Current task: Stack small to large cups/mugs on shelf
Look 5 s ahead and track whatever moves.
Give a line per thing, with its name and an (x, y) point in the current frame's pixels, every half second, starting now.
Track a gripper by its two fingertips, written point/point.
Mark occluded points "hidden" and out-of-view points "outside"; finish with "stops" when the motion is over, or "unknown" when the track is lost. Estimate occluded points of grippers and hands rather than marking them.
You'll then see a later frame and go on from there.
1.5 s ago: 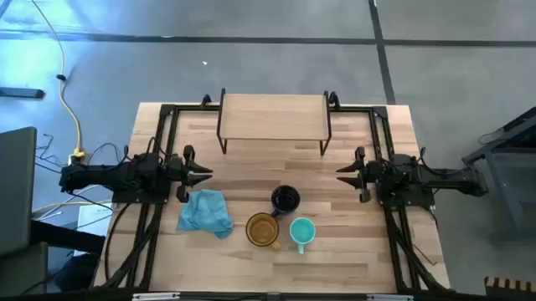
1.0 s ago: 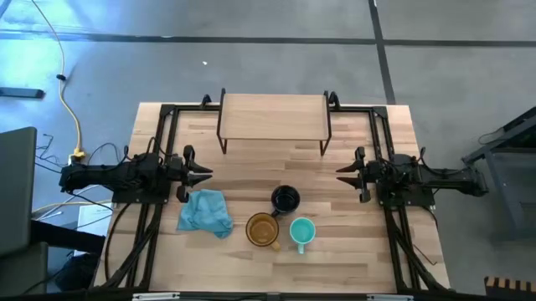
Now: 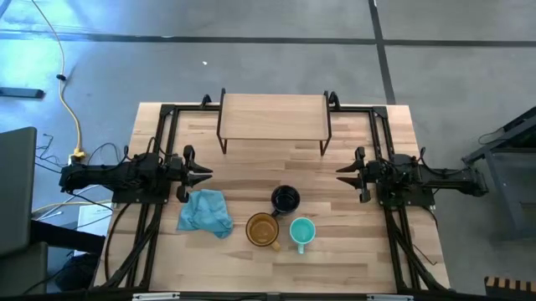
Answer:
robot's left gripper: (213, 172)/(212, 176) (211, 174)/(210, 176) (212, 170)/(211, 171) (210, 175)/(209, 176) (212, 202)/(210, 203) (242, 220)/(241, 224) (254, 203)/(254, 207) (253, 204)/(253, 208) (252, 210)/(252, 213) (253, 216)/(254, 219) (252, 217)/(254, 219)
robot's right gripper: (336, 178)/(336, 172) (336, 177)/(336, 171) (335, 173)/(336, 167) (343, 165)/(341, 163) (344, 161)/(342, 159) (349, 165)/(346, 161) (354, 164)/(352, 159) (339, 167)/(338, 162) (330, 168)/(329, 163) (328, 172)/(327, 167) (328, 174)/(327, 169)

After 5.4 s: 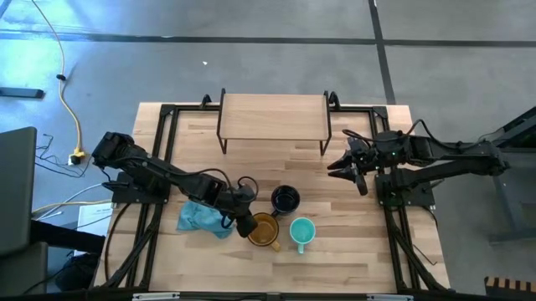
amber glass mug: (263, 231) (262, 230) (254, 232) (254, 233) (254, 233) (255, 234) (255, 234) (255, 233) (255, 231) (258, 206) (249, 188)
robot's left gripper: (252, 218)/(254, 220) (251, 216)/(252, 219) (253, 214)/(255, 216) (255, 216)/(257, 219) (251, 211)/(251, 214) (254, 212)/(254, 216) (256, 217)/(256, 220) (257, 217)/(257, 217) (256, 213)/(256, 213) (259, 189)/(259, 189) (251, 171)/(251, 171)

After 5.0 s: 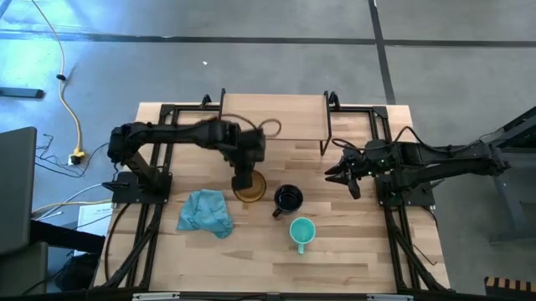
amber glass mug: (249, 188) (243, 150) (242, 122) (243, 107) (243, 104) (243, 106) (243, 107) (243, 105) (244, 103) (243, 106) (244, 108)
robot's left gripper: (251, 171)/(251, 171) (246, 135)/(246, 135) (237, 104)/(237, 104) (243, 84)/(243, 84) (237, 87)/(237, 87) (240, 90)/(240, 90) (242, 93)/(242, 93) (241, 91)/(241, 91) (243, 88)/(243, 88) (242, 92)/(242, 92) (244, 94)/(244, 94)
robot's right gripper: (325, 179)/(325, 174) (323, 178)/(323, 173) (314, 171)/(313, 167) (297, 185)/(296, 180) (299, 189)/(298, 184) stops

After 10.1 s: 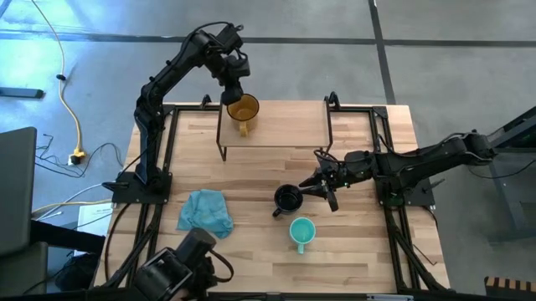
robot's left gripper: (242, 93)/(242, 95) (243, 70)/(243, 72) (248, 76)/(248, 78) (259, 143)/(259, 146) (270, 195)/(269, 198) (276, 202)/(277, 204) (263, 201)/(264, 203) (242, 175)/(243, 177) (240, 173)/(241, 175) (244, 175)/(245, 177) (248, 177)/(250, 179)
robot's right gripper: (300, 192)/(299, 187) (300, 191)/(298, 187) (299, 187)/(297, 181) (328, 170)/(325, 163) (353, 174)/(350, 168) (351, 182)/(347, 176) (346, 175)/(344, 169) (336, 158)/(336, 154) (324, 161)/(325, 157) (323, 175)/(324, 170) (323, 178)/(322, 172)

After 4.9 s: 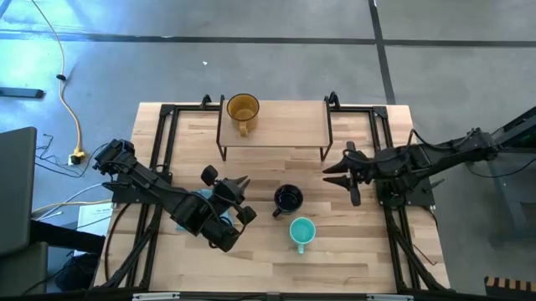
robot's left gripper: (248, 177)/(250, 178) (248, 186)/(250, 189) (256, 207)/(257, 209) (263, 216)/(264, 218) (261, 217)/(262, 219) (247, 203)/(248, 205) (242, 195)/(243, 197) stops
robot's right gripper: (323, 179)/(323, 173) (321, 176)/(321, 170) (317, 179)/(317, 173) (315, 188)/(315, 182) (311, 185)/(312, 181) (303, 187)/(304, 182) (301, 189)/(302, 185) (294, 192)/(296, 187) (293, 187)/(294, 182) (290, 188)/(291, 183) (290, 183)/(291, 179)

